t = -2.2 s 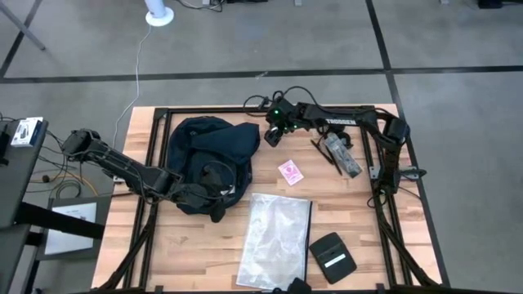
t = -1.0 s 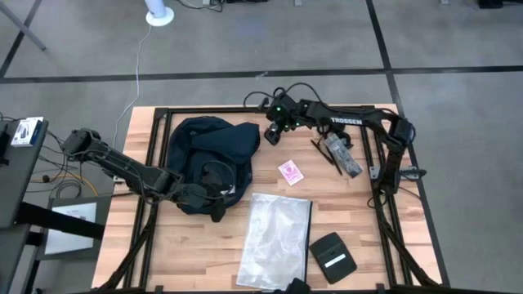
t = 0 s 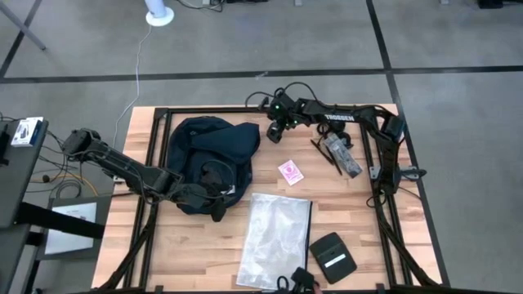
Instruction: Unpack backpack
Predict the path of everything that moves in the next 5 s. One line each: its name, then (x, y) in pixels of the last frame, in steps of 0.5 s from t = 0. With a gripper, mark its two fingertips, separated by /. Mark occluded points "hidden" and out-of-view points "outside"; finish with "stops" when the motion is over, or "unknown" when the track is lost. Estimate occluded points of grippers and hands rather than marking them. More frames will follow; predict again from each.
black and silver webcam: (274, 127) (272, 130) (270, 136) (270, 148) (279, 171) (293, 189) (304, 195) (301, 172) (291, 135) (291, 138) (292, 145)
right gripper: (270, 125)/(280, 131) (268, 128)/(278, 134) (266, 134)/(277, 140) (266, 145)/(277, 152) (275, 168)/(285, 175) (288, 186)/(298, 193) (299, 192)/(309, 198) (296, 169)/(306, 176) (286, 132)/(297, 138) (286, 136)/(297, 142) (287, 143)/(298, 148)

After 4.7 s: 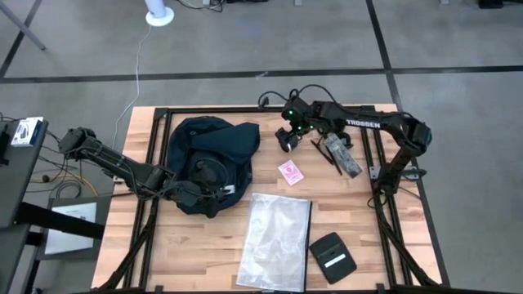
pink card box: (291, 172) (292, 176) (292, 176) (292, 176) (292, 176) (292, 176) (292, 176) (292, 177) (296, 184) (311, 210) (330, 232)
left gripper: (226, 193)/(224, 189) (226, 193)/(224, 189) (226, 193)/(224, 189) (225, 193)/(224, 189) (224, 193)/(222, 188) (224, 192)/(222, 188) (223, 193)/(221, 188) (222, 194)/(221, 189) (222, 194)/(221, 189) (224, 199)/(223, 194) (235, 229)/(236, 219)
right gripper: (286, 137)/(297, 143) (288, 146)/(298, 152) (285, 145)/(301, 155) (286, 153)/(303, 163) (290, 178)/(307, 189) (287, 185)/(304, 195) (285, 174)/(299, 185) (285, 170)/(296, 181) (289, 178)/(298, 187) (304, 203)/(313, 213) (323, 225)/(331, 235)

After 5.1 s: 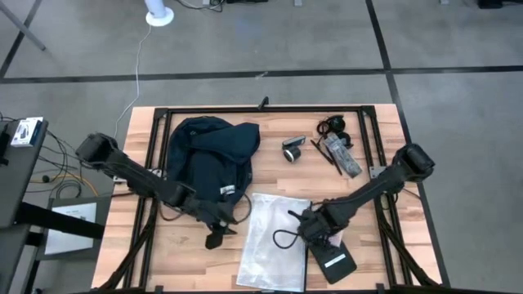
translucent zipper pouch: (275, 243) (275, 243) (265, 242) (258, 235) (257, 229) stops
pink card box: (333, 235) (324, 229) (306, 229) (290, 222) (279, 216) (259, 214) stops
left gripper: (237, 233)/(238, 222) (243, 230)/(243, 210) (249, 226)/(247, 213) (248, 222)/(247, 213) (245, 219)/(244, 212) (244, 217)/(244, 212) (244, 217)/(244, 212) (244, 217)/(244, 212) (237, 216)/(236, 200) (229, 217)/(227, 197) (229, 215)/(226, 194)
right gripper: (325, 228)/(333, 238) (316, 222)/(323, 233) (298, 222)/(304, 233) (283, 216)/(289, 226) (274, 209)/(280, 220) (261, 205)/(268, 217) (285, 207)/(295, 221) (315, 218)/(326, 232) (294, 169)/(308, 181) (286, 144)/(301, 154) (285, 145)/(299, 154)

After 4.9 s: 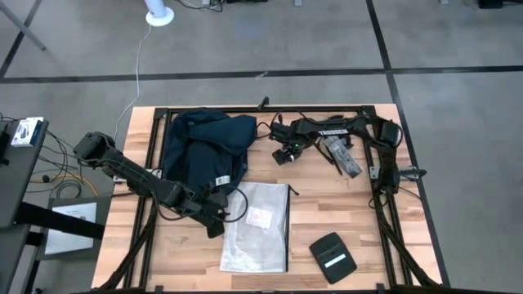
black and silver webcam: (293, 149) (292, 150) (300, 189) (311, 237) (301, 236) (291, 233) (276, 226) (260, 206) (262, 200) stops
left gripper: (229, 215)/(226, 194) (227, 213)/(225, 193) (227, 213)/(225, 193) (228, 217)/(226, 198) (234, 225)/(232, 211) (235, 225)/(234, 217) stops
right gripper: (285, 145)/(300, 154) (287, 147)/(297, 154) (295, 185)/(305, 192) (307, 233)/(315, 241) (297, 232)/(305, 240) (287, 229)/(295, 237) (272, 221)/(279, 230) (263, 206)/(269, 217) (279, 204)/(287, 217) (308, 180)/(320, 191) (319, 154)/(332, 164)

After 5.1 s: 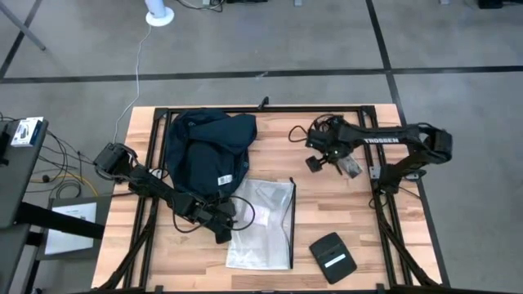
black pen: (322, 152) (322, 152) (322, 153) (319, 157) (315, 163) stops
right gripper: (320, 149)/(334, 158) (322, 148)/(335, 156) (322, 149)/(335, 156) (318, 153)/(331, 161) (315, 158)/(327, 165) (313, 158)/(325, 166) (312, 158)/(325, 166) (311, 158)/(324, 166) (311, 157)/(323, 165) (310, 156)/(322, 163) (311, 157)/(319, 162)

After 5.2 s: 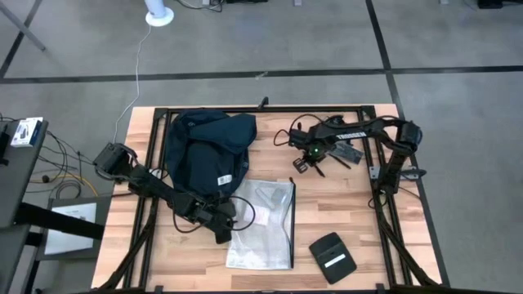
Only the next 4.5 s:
black pen: (315, 163) (312, 162) (322, 196) (300, 217) (284, 230) (278, 231) (272, 233) stops
right gripper: (311, 158)/(316, 162) (309, 158)/(313, 160) (317, 191)/(321, 194) (295, 212)/(299, 214) (285, 221)/(289, 225) (291, 215)/(297, 221) (298, 209)/(306, 216) (321, 177)/(332, 185) (333, 155)/(344, 161) (333, 156)/(343, 162)

